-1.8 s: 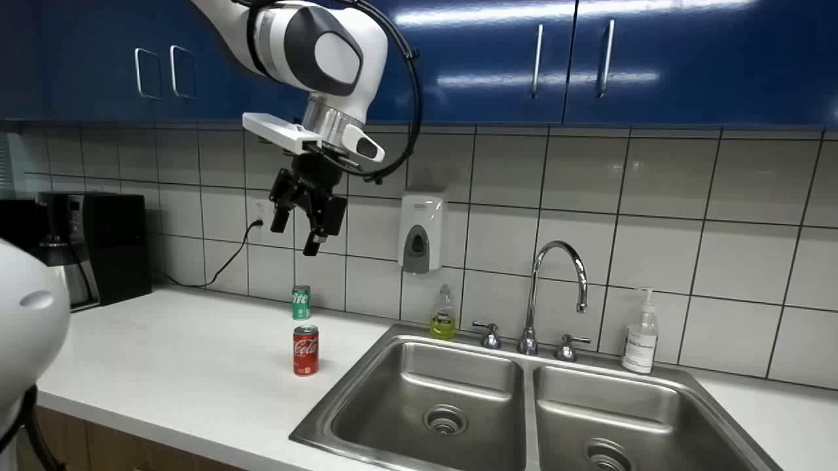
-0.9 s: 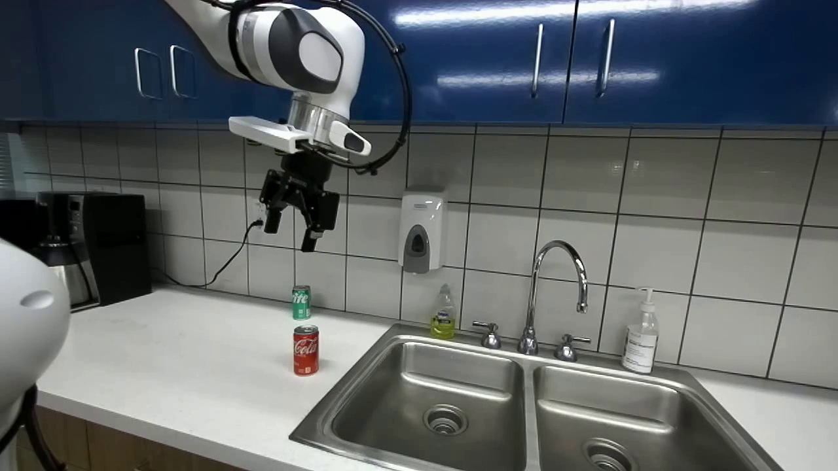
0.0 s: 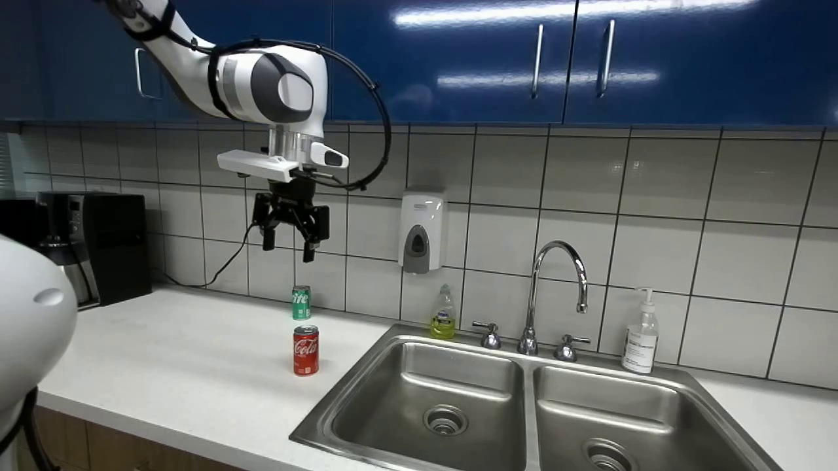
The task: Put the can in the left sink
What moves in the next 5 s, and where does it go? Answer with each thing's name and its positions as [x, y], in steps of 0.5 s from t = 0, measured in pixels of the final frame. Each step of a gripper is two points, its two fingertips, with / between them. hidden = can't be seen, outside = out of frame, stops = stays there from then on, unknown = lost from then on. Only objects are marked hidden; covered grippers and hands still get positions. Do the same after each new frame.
red Coca-Cola can: [305, 351] [305, 351] [305, 351] [305, 351] [305, 351] [305, 351] [305, 351] [307, 351] [312, 352] [315, 345] [323, 333]
gripper: [309, 261]/[270, 251] [306, 291]/[268, 280] [308, 333]/[271, 322] [305, 351]/[268, 341] [313, 346]/[278, 338] [320, 345]/[286, 336] [325, 346]/[292, 338] [325, 348]/[297, 343] [326, 350]/[303, 346] [328, 342]/[306, 338] [332, 330]/[310, 326]

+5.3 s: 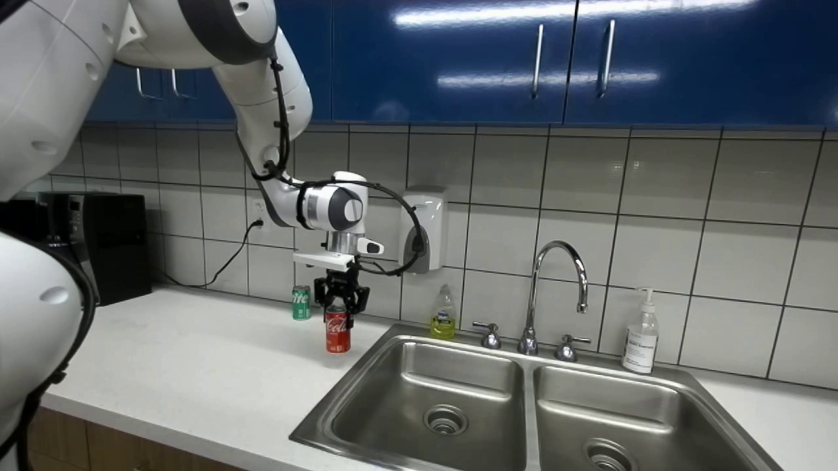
red Coca-Cola can: [338, 330] [377, 331] [411, 338] [417, 370] [423, 403] [426, 412] [429, 421] [431, 428] stops
gripper: [348, 328]/[327, 323] [388, 330]/[369, 323] [422, 338]/[403, 329] [429, 366]/[411, 354] [434, 405]/[417, 391] [437, 428]/[420, 413] [440, 433]/[423, 418] [447, 425]/[422, 403] [452, 385]/[427, 366] [438, 368]/[407, 352] [420, 368]/[387, 354]

